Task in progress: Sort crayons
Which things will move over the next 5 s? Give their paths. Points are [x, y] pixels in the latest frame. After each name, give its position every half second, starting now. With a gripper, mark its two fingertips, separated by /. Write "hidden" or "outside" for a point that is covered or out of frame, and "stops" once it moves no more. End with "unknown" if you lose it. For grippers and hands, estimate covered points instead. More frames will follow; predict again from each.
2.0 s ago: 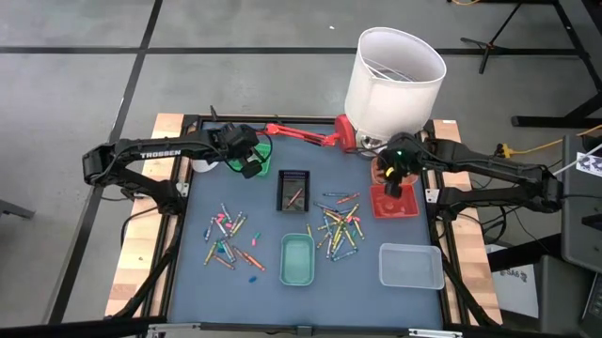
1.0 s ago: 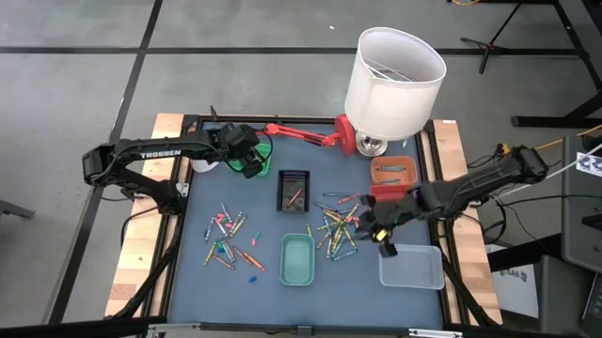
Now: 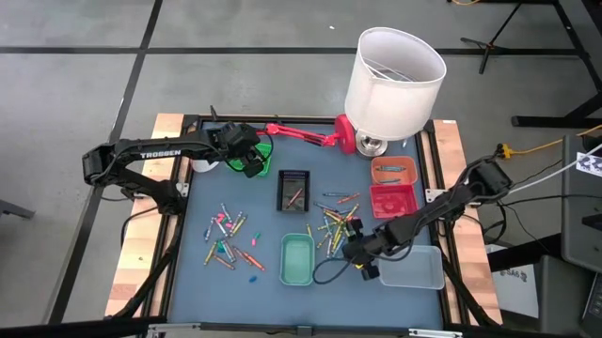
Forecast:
robot's left gripper: [251, 145]/[255, 151] [251, 145]/[255, 151] [251, 145]/[255, 151] [252, 147]/[256, 153] [253, 147]/[257, 152] [254, 148]/[258, 153] [263, 164]/[266, 170] [267, 213]/[267, 220] [255, 245]/[253, 253] [248, 258]/[245, 266] [246, 258]/[244, 265]
robot's right gripper: [348, 256]/[346, 250] [349, 257]/[347, 251] [348, 255]/[348, 254] [348, 254]/[348, 253] [364, 233]/[363, 232] [386, 186]/[386, 185] [400, 177]/[400, 176] [392, 173]/[393, 172] stops

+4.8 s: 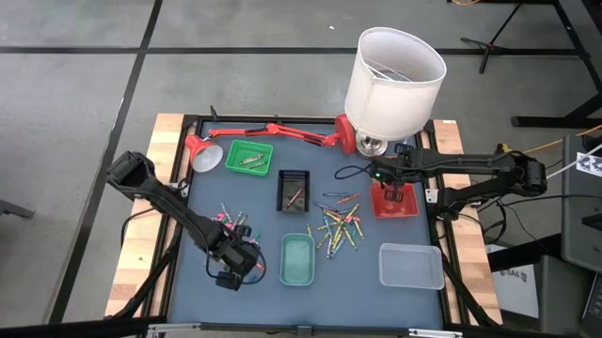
robot's left gripper: [247, 258]/[245, 266] [248, 255]/[246, 262] [249, 254]/[247, 259] [250, 253]/[250, 255] [253, 250]/[252, 252] [256, 250]/[255, 253] [257, 250]/[256, 254] [257, 251]/[257, 251] [266, 222]/[266, 223] [285, 187]/[285, 187] [299, 191]/[299, 192]

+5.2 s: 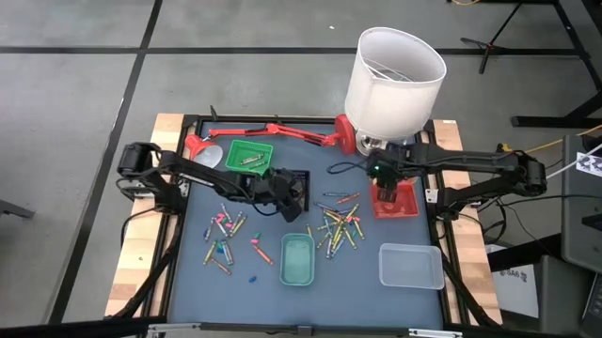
orange crayon: [348, 198] [348, 198] [348, 198] hidden hidden hidden hidden hidden hidden [314, 215] [300, 258]
robot's left gripper: [299, 193]/[299, 193] [299, 186]/[299, 187] [297, 178]/[301, 183] [297, 178]/[301, 183] [297, 178]/[301, 183] [297, 178]/[301, 183] [297, 178]/[301, 183] [297, 176]/[301, 182] [298, 183]/[301, 190] [291, 220]/[291, 228] [274, 247]/[273, 255]
robot's right gripper: [379, 181]/[381, 172] [353, 185]/[354, 176] [348, 190]/[349, 181] [347, 198]/[347, 189] [351, 201]/[351, 192] [352, 202]/[352, 193] [352, 200]/[352, 197] [351, 197]/[351, 196] [338, 199]/[338, 198] [318, 221]/[318, 219] [304, 252]/[303, 250]

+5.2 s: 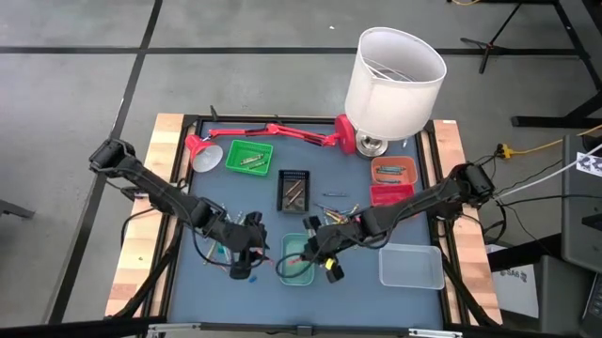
orange crayon: [263, 254] [263, 254] hidden hidden hidden hidden hidden [277, 254] [296, 253] stops
orange crayon: [300, 258] [300, 258] [299, 263] [295, 266] [290, 267] stops
robot's left gripper: [270, 250]/[269, 259] [265, 257]/[263, 266] [268, 256]/[265, 264] [268, 252]/[266, 259] [267, 254]/[266, 259] [267, 256]/[267, 256] [266, 257]/[265, 257] [282, 258]/[282, 258] [304, 253]/[304, 254] stops
robot's right gripper: [302, 258]/[302, 256] [302, 260]/[301, 258] [303, 263]/[300, 256] [304, 263]/[300, 255] [321, 255]/[318, 247] [343, 246]/[340, 238] [353, 241]/[350, 233] [360, 231]/[359, 223] [367, 231]/[366, 223] [360, 232]/[360, 224] [348, 229]/[348, 222]

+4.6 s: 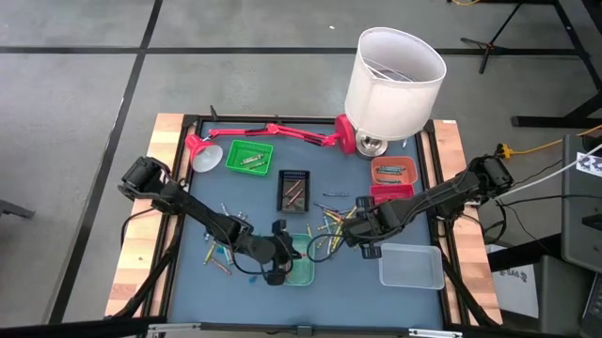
robot's right gripper: [359, 233]/[359, 225] [346, 226]/[345, 218] [336, 200]/[336, 193] [330, 193]/[331, 186] [336, 198]/[337, 191] [341, 200]/[342, 193] stops

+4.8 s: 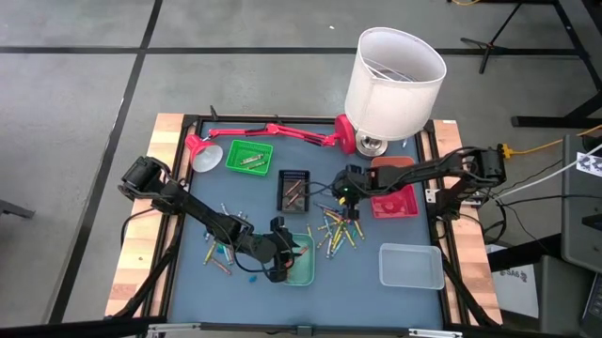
blue crayon: [333, 195] [336, 201] [338, 207] [341, 211] hidden hidden hidden hidden hidden hidden hidden
robot's left gripper: [302, 248]/[302, 255] [302, 248]/[302, 255] [302, 248]/[303, 254] [303, 247]/[303, 253] [303, 247]/[303, 253] [303, 247]/[303, 253] [303, 247]/[303, 253] [303, 247]/[304, 253] [303, 247]/[303, 253] [296, 242]/[296, 249] [269, 248]/[269, 254]
robot's right gripper: [340, 195]/[340, 194] [346, 195]/[346, 195] [354, 194]/[354, 194] [355, 194]/[356, 194] [347, 207]/[348, 203] [340, 212]/[342, 206] [341, 209]/[344, 203] [343, 207]/[343, 205] [344, 207]/[344, 206] [353, 210]/[353, 209] [369, 209]/[369, 207]

